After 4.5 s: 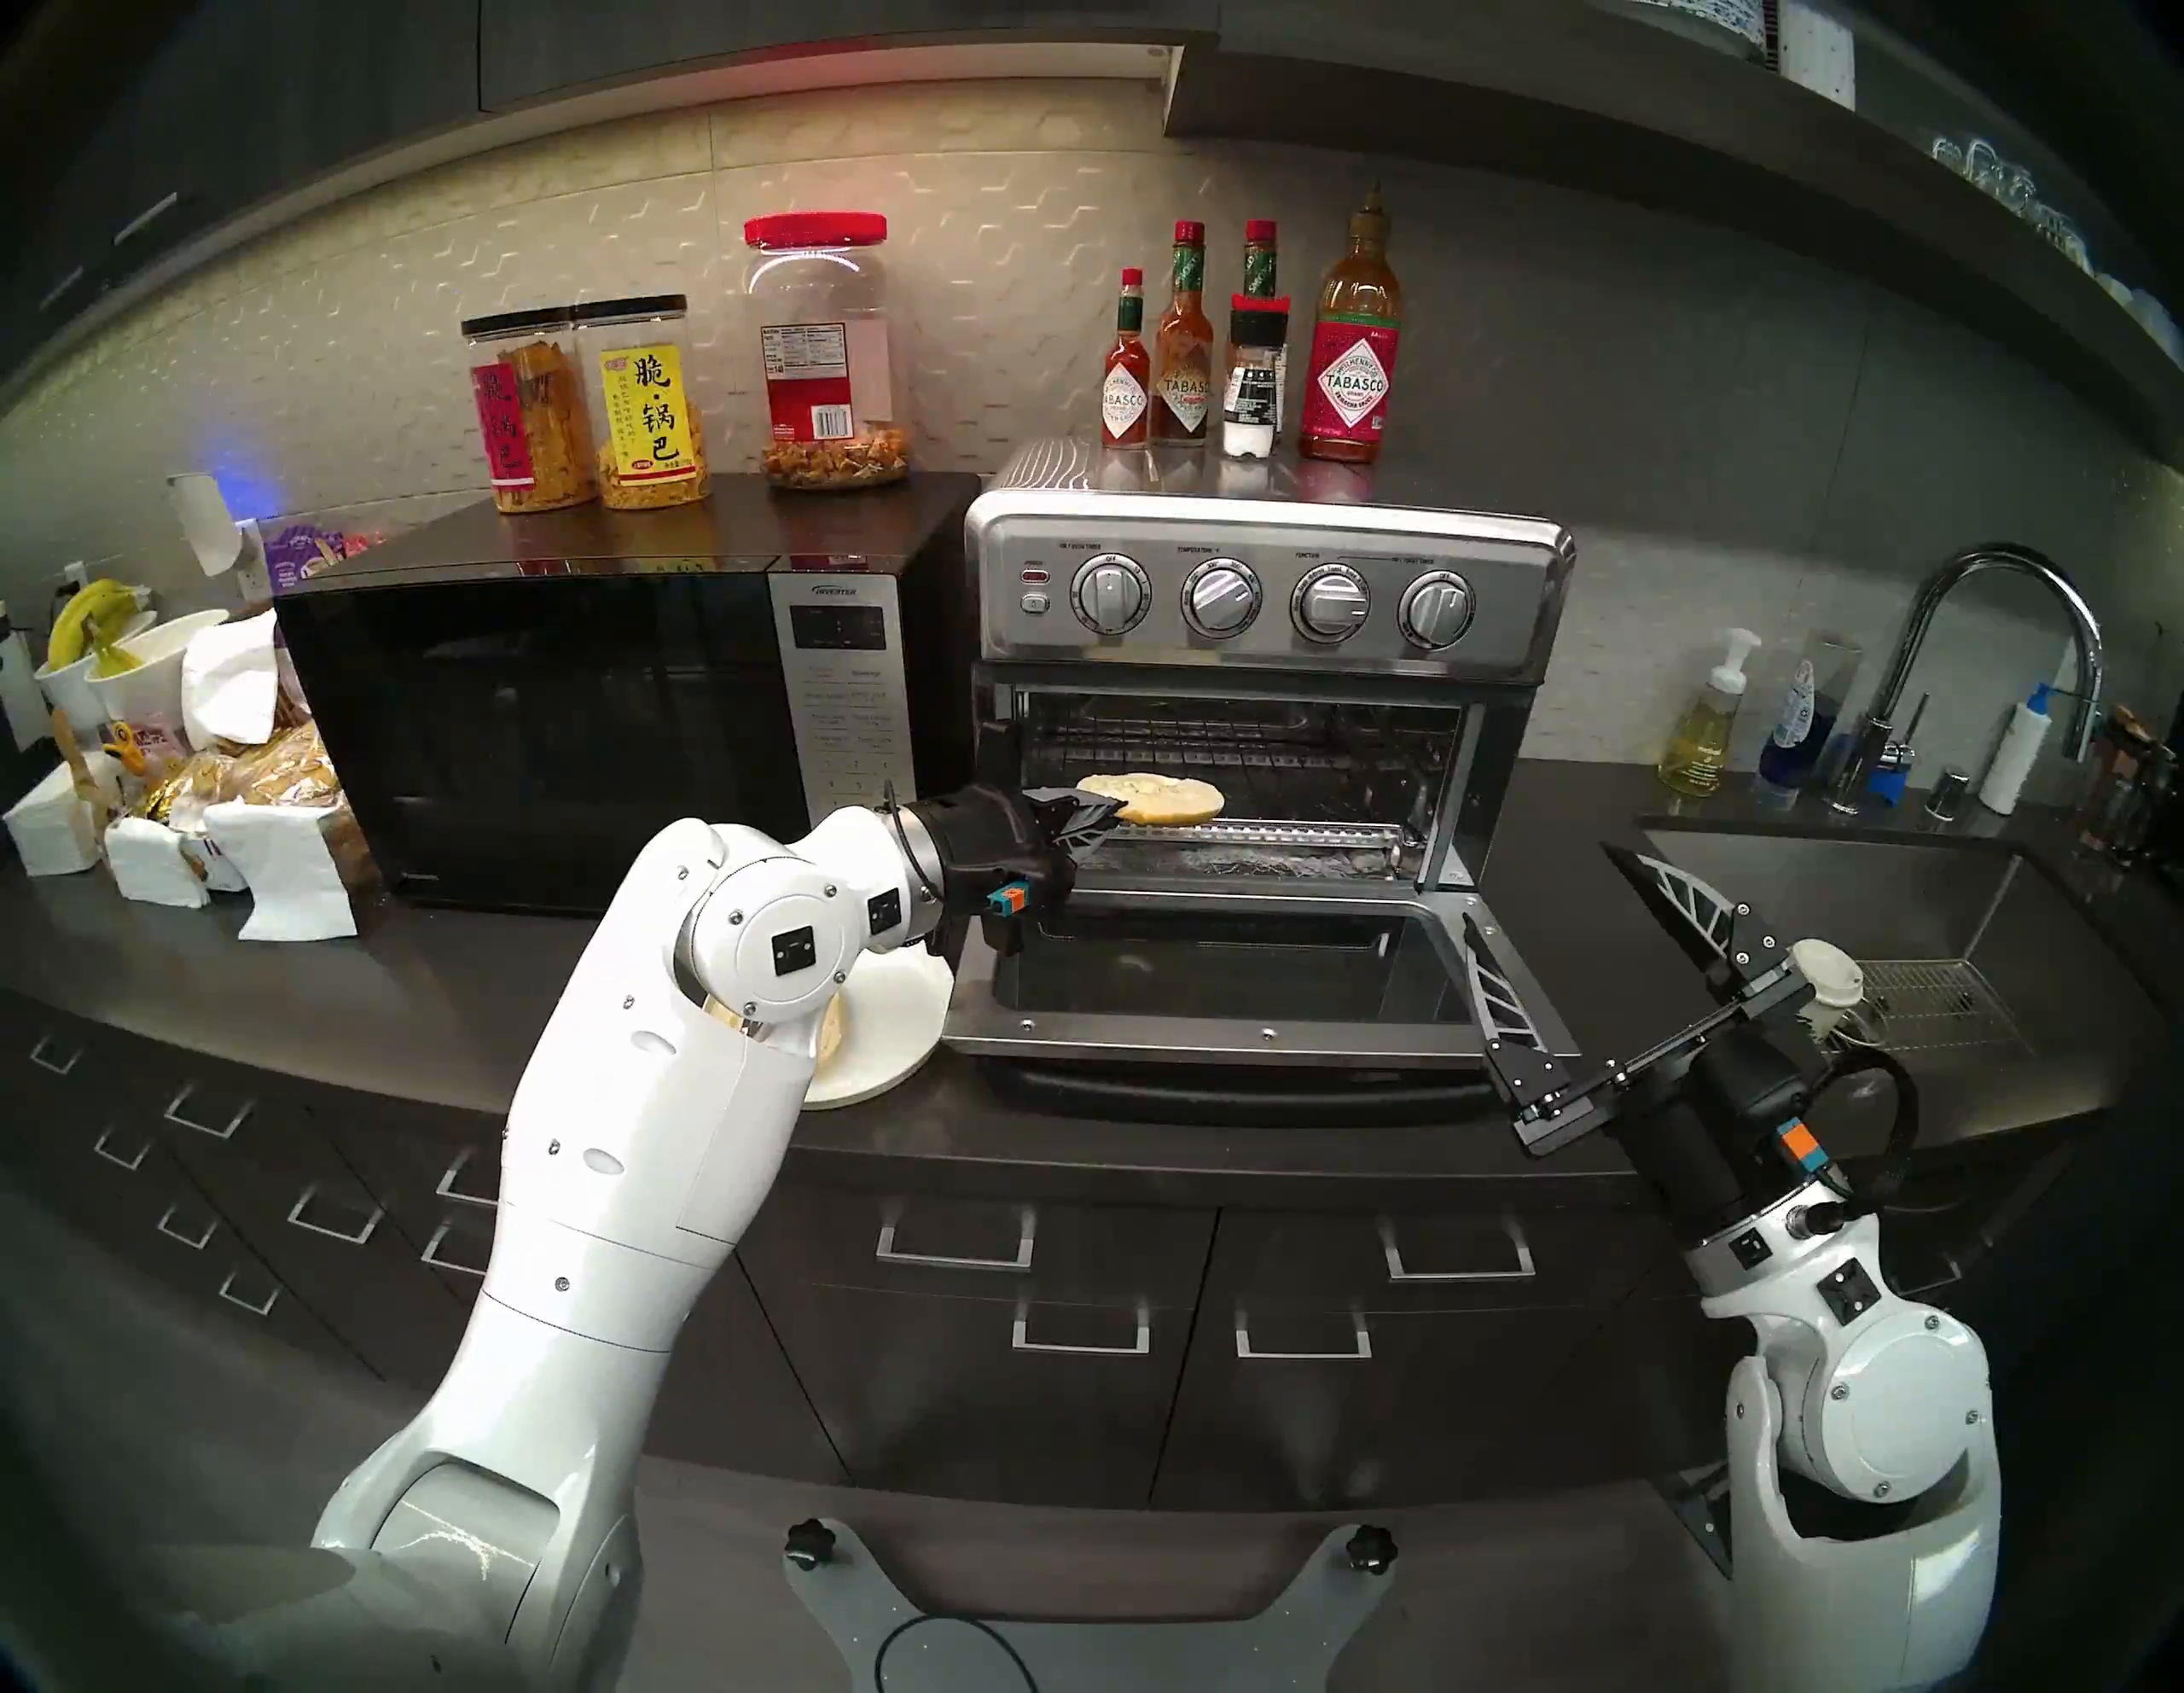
robot's left gripper: (1122, 800)/(1122, 807) (1109, 816)/(1109, 822) (1108, 800)/(1108, 806) (1102, 797)/(1102, 803) (1115, 781)/(1115, 785) (1125, 735)/(1120, 810) (1076, 776)/(1069, 879) (1001, 806)/(1001, 810) (861, 759)/(895, 881) (792, 946)/(799, 972) (721, 951)/(744, 1068)

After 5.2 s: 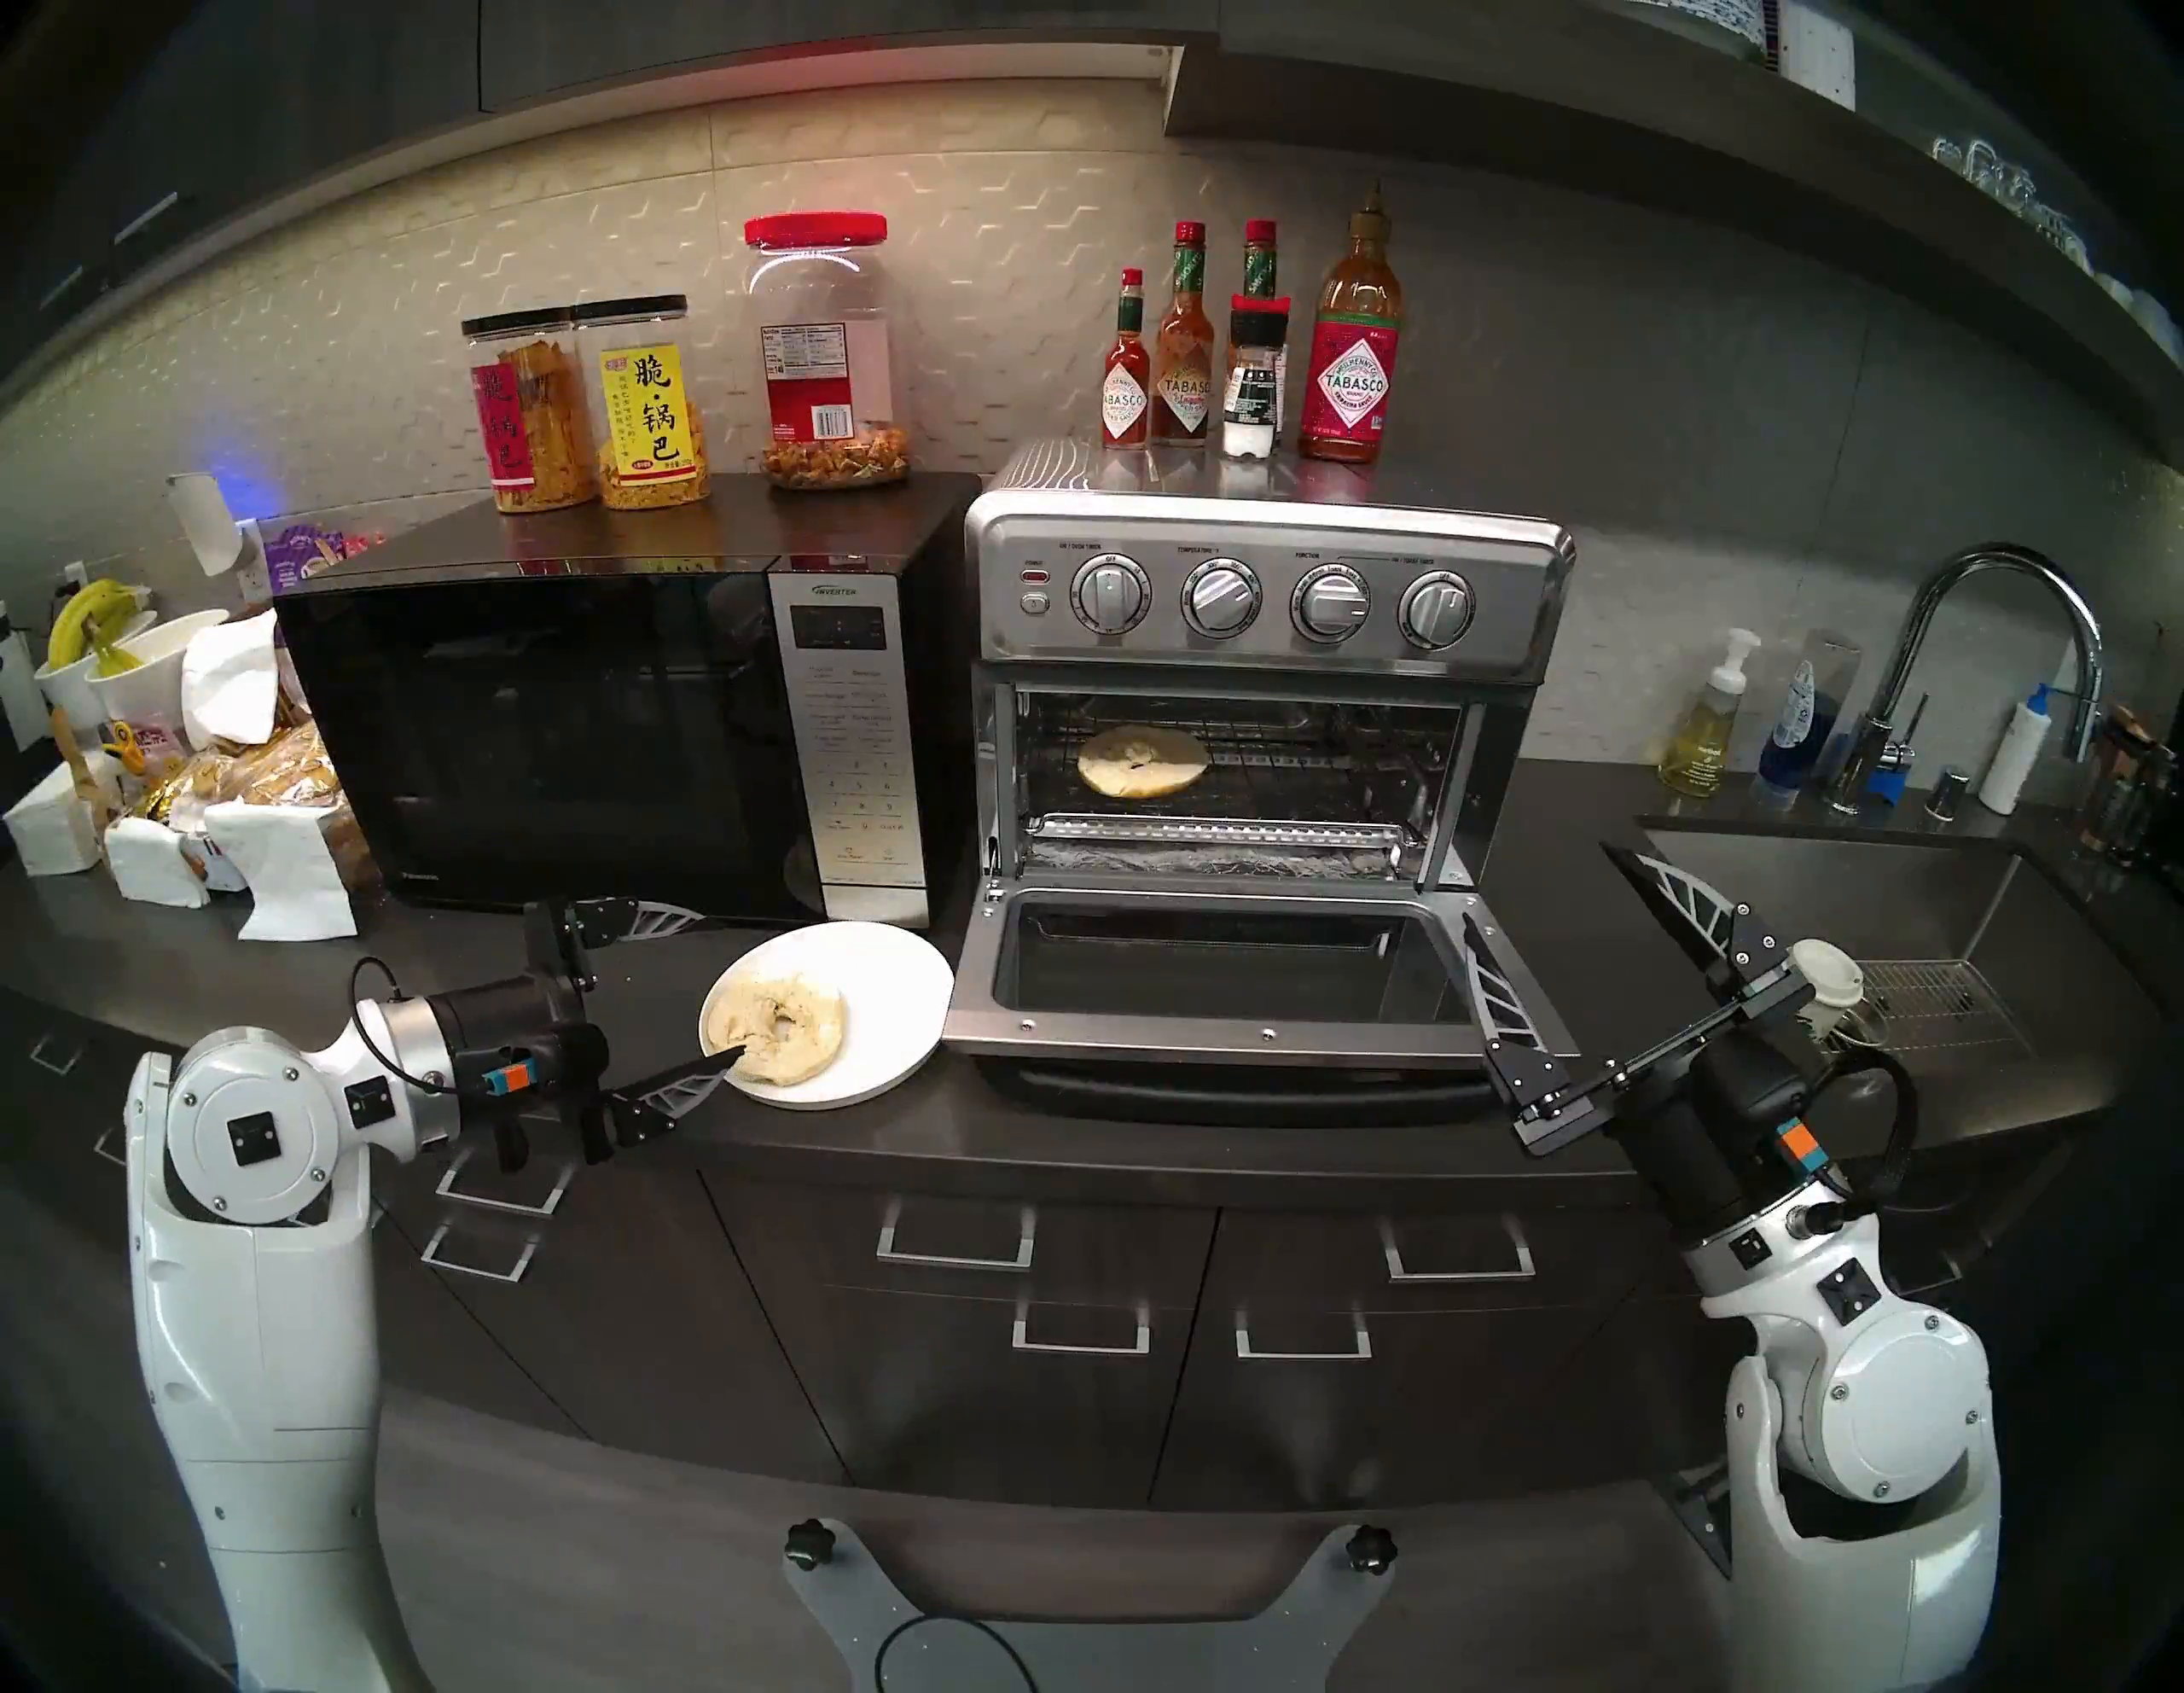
robot's left gripper: (720, 916)/(740, 1034) (673, 861)/(692, 990) (669, 872)/(678, 1000) (708, 937)/(706, 975) (706, 926)/(690, 1042) (718, 987)/(709, 1031) (723, 983)/(710, 1027) (738, 963)/(701, 1057) (774, 997)/(735, 1070) (775, 983)/(721, 1077) (775, 979)/(743, 1036)

